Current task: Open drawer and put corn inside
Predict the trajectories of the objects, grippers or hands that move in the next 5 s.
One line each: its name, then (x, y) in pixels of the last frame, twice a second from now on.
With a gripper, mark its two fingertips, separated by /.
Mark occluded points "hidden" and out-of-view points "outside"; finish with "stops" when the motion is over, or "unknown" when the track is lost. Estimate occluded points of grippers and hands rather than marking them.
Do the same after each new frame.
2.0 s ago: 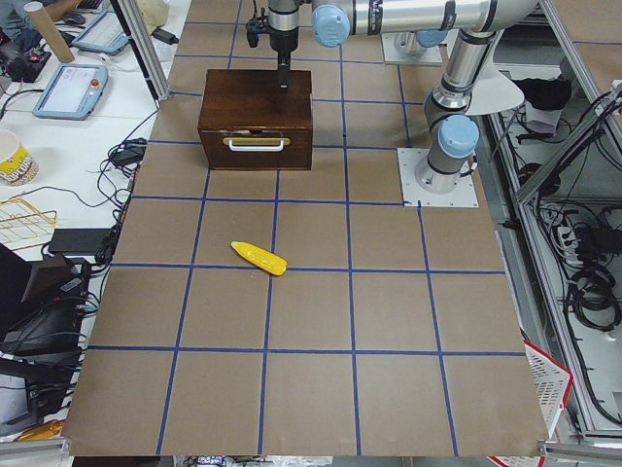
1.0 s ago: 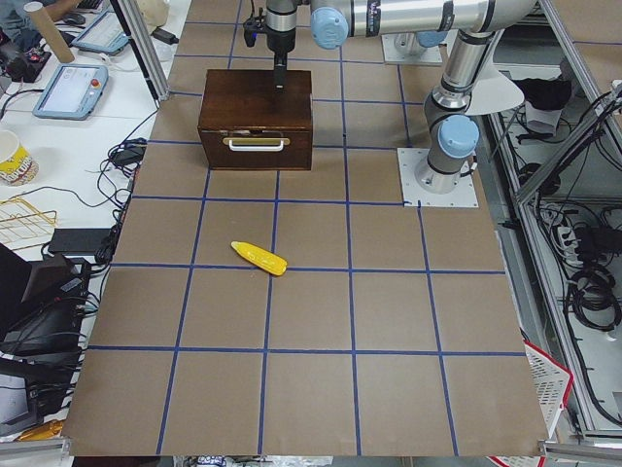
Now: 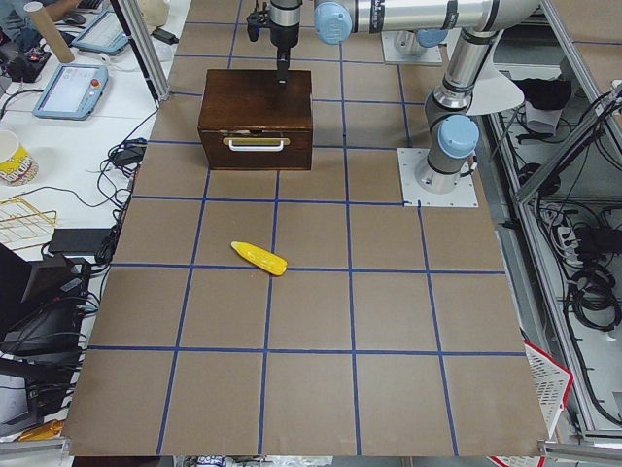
robot's left gripper: (283, 89)/(284, 70) (291, 83)/(293, 63) (293, 84)/(295, 63) (292, 86)/(293, 65) (284, 95)/(285, 73) (275, 116)/(278, 92) (268, 144)/(272, 118) (263, 163)/(266, 137) (257, 169)/(258, 142) stops

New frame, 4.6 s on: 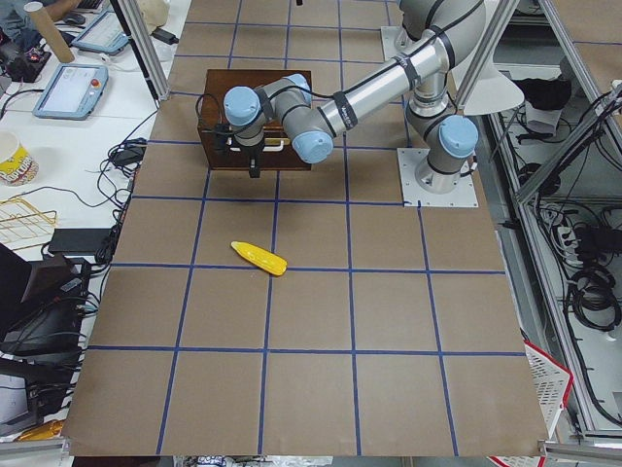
wooden drawer with white handle: (256, 132) (256, 132) (256, 132) (256, 132) (256, 133) (256, 134) (256, 136) (256, 139) (256, 142) (256, 146) (256, 151)
robot's left gripper: (257, 173)/(257, 147) (259, 172)/(258, 145) (262, 172)/(260, 146) (265, 173)/(263, 147) (265, 174)/(263, 148) (264, 176)/(262, 151) (263, 178)/(261, 152) (263, 183)/(261, 157) (263, 188)/(261, 162) (262, 192)/(261, 166) (263, 199)/(262, 172)

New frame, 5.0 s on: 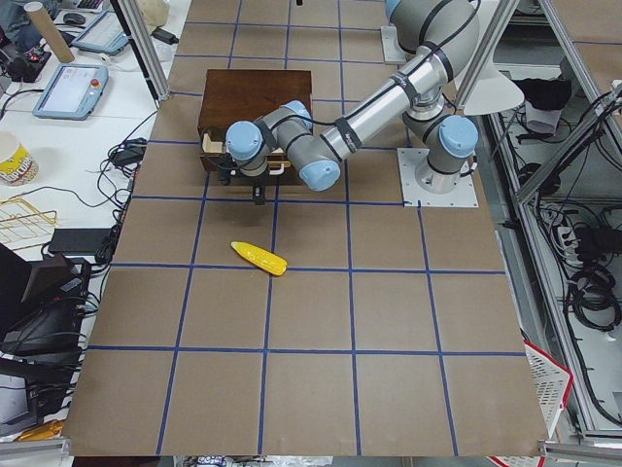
wooden drawer with white handle: (256, 151) (256, 155) (256, 159) (256, 161) stops
robot's left gripper: (263, 199)/(262, 172) (262, 204)/(262, 177) (259, 209)/(260, 182) (259, 211)/(261, 184) (259, 212)/(261, 186) (259, 216)/(262, 189) (254, 216)/(257, 189) (252, 230)/(262, 204) (250, 245)/(265, 221) (256, 264)/(273, 241) (258, 270)/(274, 248)

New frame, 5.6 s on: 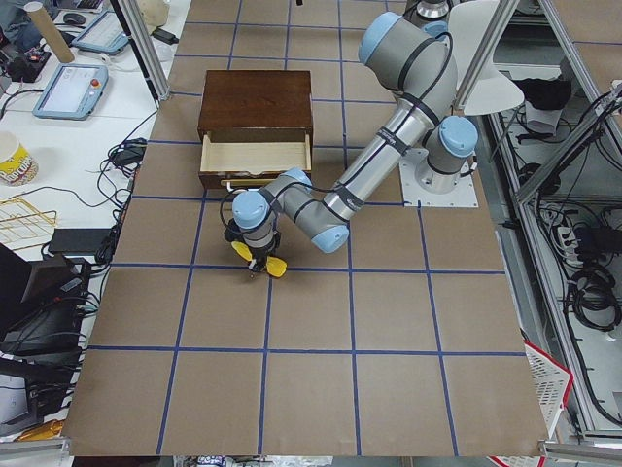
yellow corn cob: (259, 258) (252, 225) (245, 192) (239, 164) (241, 157) (242, 151) (244, 152) (246, 156) (247, 158) stops
robot's left gripper: (264, 269)/(272, 257) (255, 261)/(263, 251) (250, 220)/(255, 208) (250, 160)/(252, 153) (254, 147)/(253, 140) (255, 152)/(254, 146) (255, 154)/(255, 148) (257, 160)/(257, 151) (258, 166)/(258, 146) (254, 161)/(255, 137) (249, 140)/(251, 116)

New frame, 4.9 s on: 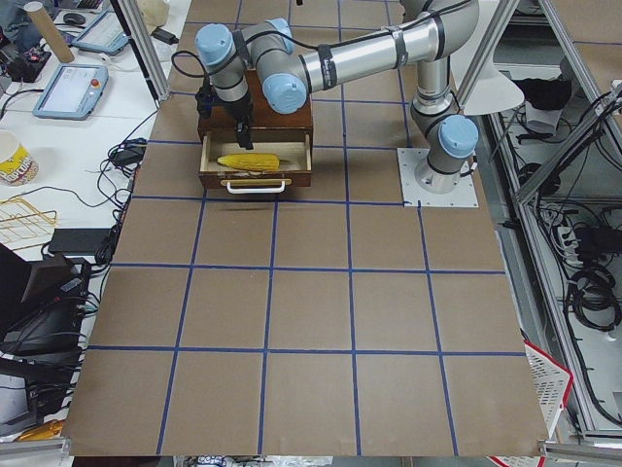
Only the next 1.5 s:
robot's left gripper: (251, 147)/(252, 123) (253, 104)/(257, 84) (274, 83)/(277, 66) (293, 84)/(294, 66)

